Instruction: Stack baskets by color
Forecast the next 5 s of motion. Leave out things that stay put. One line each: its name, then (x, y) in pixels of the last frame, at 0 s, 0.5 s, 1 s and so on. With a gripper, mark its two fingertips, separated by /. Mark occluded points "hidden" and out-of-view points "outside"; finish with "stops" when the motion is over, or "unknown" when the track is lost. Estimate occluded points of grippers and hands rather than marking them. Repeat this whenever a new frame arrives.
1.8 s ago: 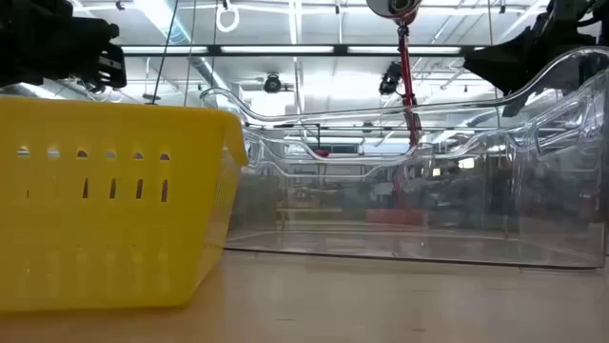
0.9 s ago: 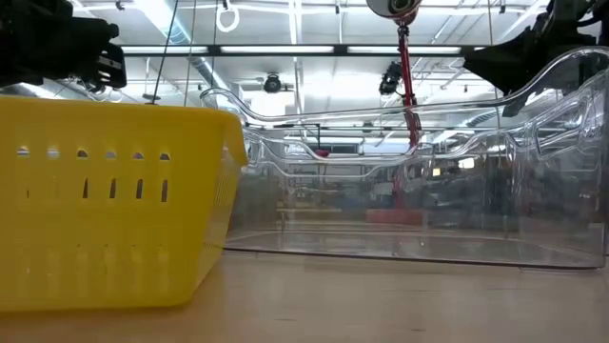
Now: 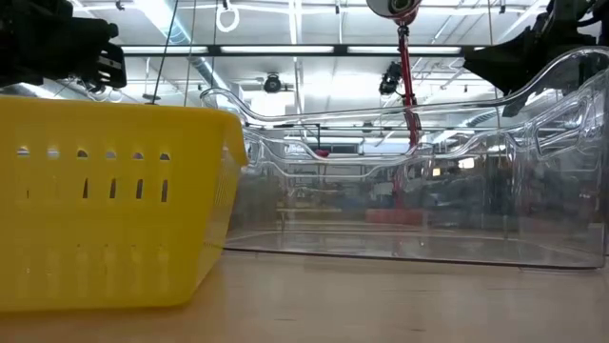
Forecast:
robot's right gripper: (463, 58)/(461, 64) (463, 58)/(461, 64) (463, 58)/(461, 64) (463, 58)/(461, 64) (463, 58)/(461, 64) (463, 58)/(461, 64) (471, 32)/(469, 39) (458, 48)/(456, 55) (444, 73)/(443, 80) (432, 68)/(431, 72) (461, 102)/(460, 105)

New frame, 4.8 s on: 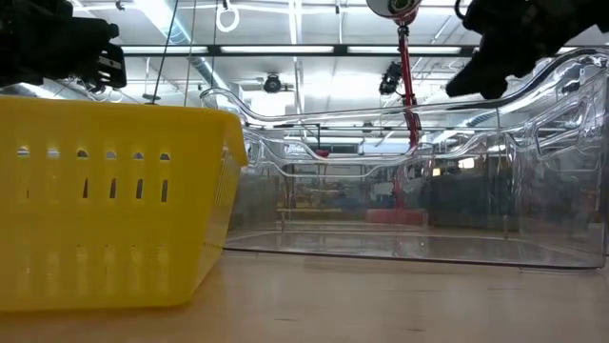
clear plastic bin: (557, 183) (557, 183) (557, 183) (559, 183) (563, 183) (564, 183) (564, 176) (561, 140) (557, 105) (514, 47) (476, 6)
robot's right gripper: (445, 92)/(444, 96) (478, 114)/(475, 116) (536, 114)/(516, 122) (573, 138)/(550, 145) (578, 128)/(554, 137) (590, 137)/(566, 148) (604, 179)/(586, 183) (588, 168)/(587, 168) (550, 92)/(549, 92) outside outside

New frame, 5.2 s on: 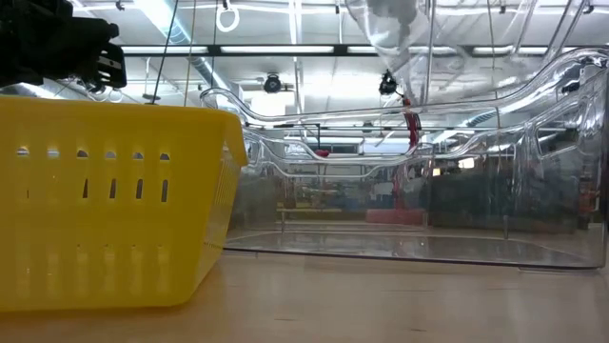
clear plastic bin: (413, 176) (413, 176) (415, 176) (416, 176) (445, 178) (467, 177) (486, 175) (504, 173) (513, 175) stops
clear plastic bin: (466, 19) (446, 41) (454, 51) (464, 52) (474, 60) (481, 74) (488, 88) (495, 103) (507, 105) (511, 118) (513, 134)
robot's right gripper: outside outside outside outside outside outside (356, 52)/(355, 52) (369, 53)/(368, 53) (382, 49)/(381, 50) (374, 84)/(369, 84) (384, 96)/(349, 100)

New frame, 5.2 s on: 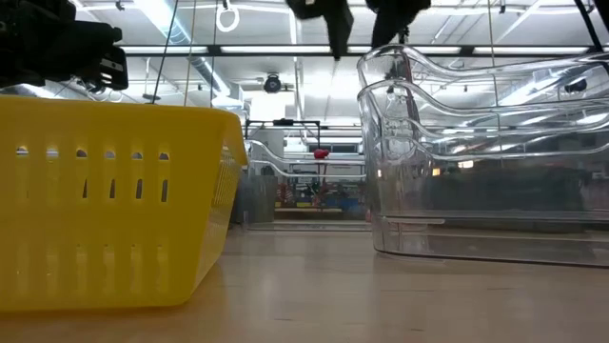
clear plastic bin: (335, 189) (335, 189) (335, 189) (335, 189) (334, 189) (333, 189) (333, 189) (331, 188) (323, 159) (316, 90) (320, 34)
robot's right gripper: (371, 53)/(334, 58) (401, 98)/(378, 102) (423, 126)/(406, 126) (426, 152)/(411, 151) (425, 154)/(410, 153) (426, 164)/(412, 164) (424, 185)/(412, 184) (421, 187)/(420, 187) (400, 153)/(400, 153) (394, 108)/(394, 108) (410, 37)/(409, 37)

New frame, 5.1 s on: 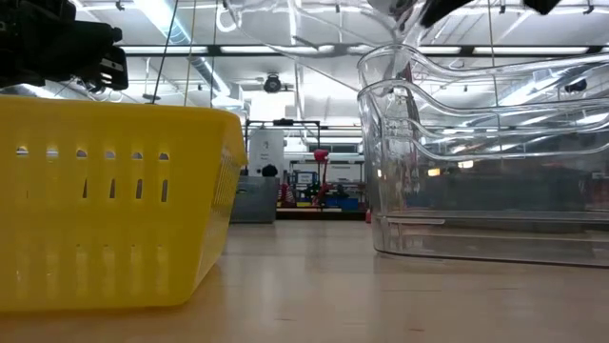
clear plastic bin: (514, 175) (514, 175) (514, 175) (515, 175) (523, 175) (544, 174) (552, 173) stops
clear plastic bin: (514, 143) (514, 143) (514, 143) (515, 143) (523, 143) (544, 141) (552, 139) stops
clear plastic bin: (322, 24) (371, 5) (438, 10) (500, 28) (523, 64) (542, 74) (552, 89) (552, 103) stops
robot's left gripper: (114, 34)/(109, 32) (114, 34)/(108, 31) (114, 34)/(108, 31) (114, 34)/(109, 32) (114, 34)/(109, 32) (114, 34)/(109, 32) (114, 34)/(109, 31) (114, 34)/(109, 32) (114, 34)/(109, 32) (114, 34)/(109, 32) (113, 12)/(108, 9)
robot's right gripper: (421, 27)/(420, 27) outside outside outside outside outside outside outside outside outside outside

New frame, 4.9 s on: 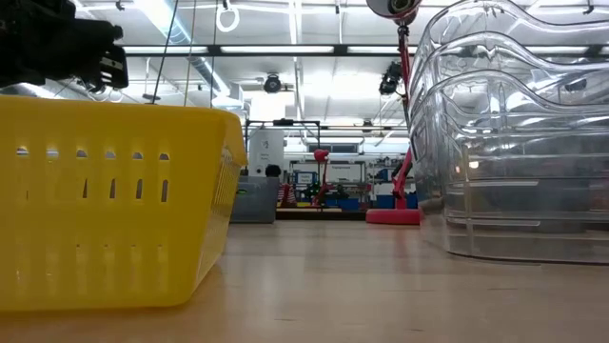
grey plastic basket: (147, 202) (147, 202) (147, 202) (147, 202) (147, 202) (147, 202) (147, 202) (147, 202) (164, 157) (182, 136) (196, 141)
robot's left gripper: (114, 30)/(108, 27) outside (139, 25)/(137, 23) (140, 31)/(139, 29) (152, 80)/(143, 66) (149, 118)/(131, 99) (144, 157)/(126, 150) (126, 190)/(109, 190) (131, 147)/(131, 147) (212, 84)/(212, 84) (232, 125)/(232, 125)

